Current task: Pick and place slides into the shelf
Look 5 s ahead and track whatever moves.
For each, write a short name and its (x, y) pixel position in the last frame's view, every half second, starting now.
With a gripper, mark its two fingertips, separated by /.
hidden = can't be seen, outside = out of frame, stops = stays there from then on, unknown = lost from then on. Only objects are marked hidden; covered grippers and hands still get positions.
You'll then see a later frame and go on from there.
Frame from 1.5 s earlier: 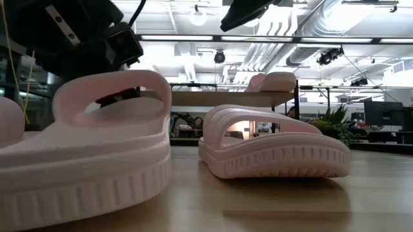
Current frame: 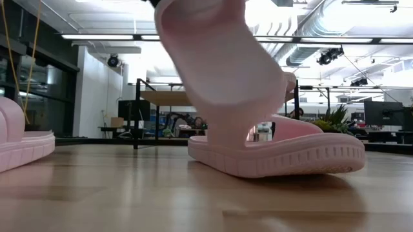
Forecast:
pink slide sandal: (221, 58) (227, 39) (234, 19) (237, 8) hidden hidden hidden hidden hidden hidden (237, 1)

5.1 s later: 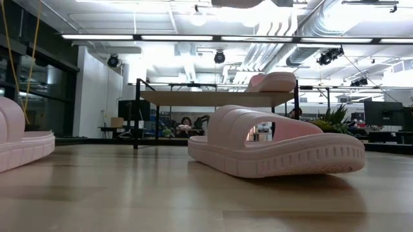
pink slide sandal: (237, 1) (234, 6) (234, 14) (235, 35) (236, 55) (231, 68) (233, 77) (237, 81) (238, 82) stops
robot's left gripper: outside outside outside (175, 0)/outside (174, 19)/(170, 14) (172, 28)/(167, 23) stops
robot's right gripper: outside outside (230, 14)/(230, 14) (232, 37)/(232, 37) (233, 54)/(233, 54) (230, 64)/(230, 64) (233, 74)/(233, 74) (238, 78)/(238, 78) stops

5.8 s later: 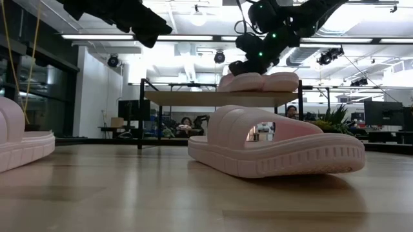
robot's right gripper: (236, 82)/(242, 80) (237, 80)/(242, 78) (236, 82)/(242, 80) (238, 85)/(243, 84) (235, 85)/(241, 84) (239, 77)/(244, 77) (241, 78)/(251, 77) (239, 78)/(249, 79) (237, 78)/(245, 78) (234, 73)/(243, 74) (228, 69)/(237, 72)

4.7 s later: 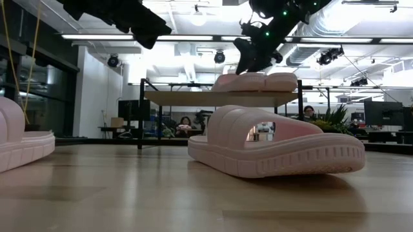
pink slide sandal: (239, 82) (239, 82) (239, 82) (239, 82) (239, 82) (243, 82) (246, 83) stops
robot's left gripper: (170, 32)/(166, 26) (170, 32)/(166, 26) (171, 31)/(166, 25) (170, 32)/(166, 26) (170, 33)/(165, 28) (170, 33)/(165, 28) (170, 33)/(165, 28) (170, 33)/(165, 28) (170, 33)/(165, 28) (150, 17)/(144, 11) (130, 5)/outside
robot's right gripper: (235, 75)/(244, 76) (222, 62)/(231, 65) (216, 67)/(223, 70) (203, 81)/(211, 81) (206, 88)/(212, 86) (212, 90)/(219, 88) (217, 90)/(224, 87) (218, 90)/(225, 86) (201, 82)/(209, 81) (193, 54)/(200, 56) (192, 28)/(198, 29)

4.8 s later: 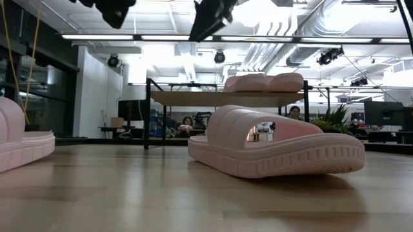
robot's left gripper: (134, 3)/outside (130, 8)/(125, 0) (133, 13)/(128, 6) stops
robot's right gripper: (190, 40)/(196, 41) (199, 8)/(206, 11) (211, 10)/(216, 12) (253, 33)/(253, 31) (293, 77)/(286, 63) (308, 129)/(295, 101) (288, 126)/(283, 99) (279, 119)/(278, 94) (285, 152)/(281, 121) (278, 138)/(278, 128) (278, 133)/(278, 133)

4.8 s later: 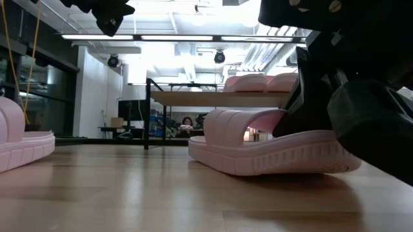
pink slide sandal: (270, 144) (269, 142) (266, 111) (254, 104) (248, 84) (233, 66) (218, 48) (207, 38) (206, 45) (207, 57) (211, 64)
robot's left gripper: (134, 11)/(129, 3) (134, 11)/(129, 3) (134, 11)/(129, 3) (134, 11)/(129, 3) (134, 11)/(129, 3) (134, 11)/(129, 3) (134, 11)/(129, 3) (133, 12)/(129, 4) (135, 10)/(130, 2) (135, 9)/(130, 1) outside
robot's right gripper: (278, 133)/(278, 133) (276, 130)/(276, 129) (275, 93)/(275, 93) (263, 86)/(263, 85) (257, 67)/(257, 67) (252, 56)/(252, 56) (227, 20)/(227, 20) (219, 21)/(219, 21) (214, 24)/(214, 24) (213, 41)/(213, 41) (216, 48)/(216, 48)

